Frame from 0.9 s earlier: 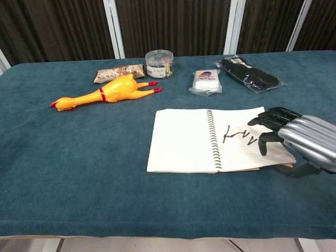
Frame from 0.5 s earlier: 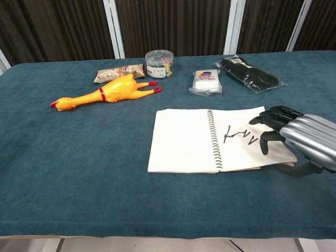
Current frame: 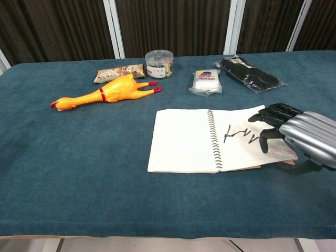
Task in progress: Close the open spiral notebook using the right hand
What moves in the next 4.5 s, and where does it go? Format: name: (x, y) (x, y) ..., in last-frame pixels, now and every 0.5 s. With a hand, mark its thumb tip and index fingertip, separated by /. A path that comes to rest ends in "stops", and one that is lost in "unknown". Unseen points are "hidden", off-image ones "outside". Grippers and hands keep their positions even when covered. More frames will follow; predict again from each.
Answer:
spiral notebook with tan cover: (216, 140) (214, 138) (206, 134) (196, 132) (186, 132) (181, 138) (180, 141) stops
five-fingered robot hand: (274, 162)/(265, 152) (266, 152)/(254, 138) (248, 144)/(232, 128) (227, 140)/(209, 124) (199, 148)/(183, 130) (184, 156)/(161, 129) (174, 150)/(146, 109) (198, 144)/(169, 97) (306, 137)/(275, 81) (318, 143)/(286, 87)

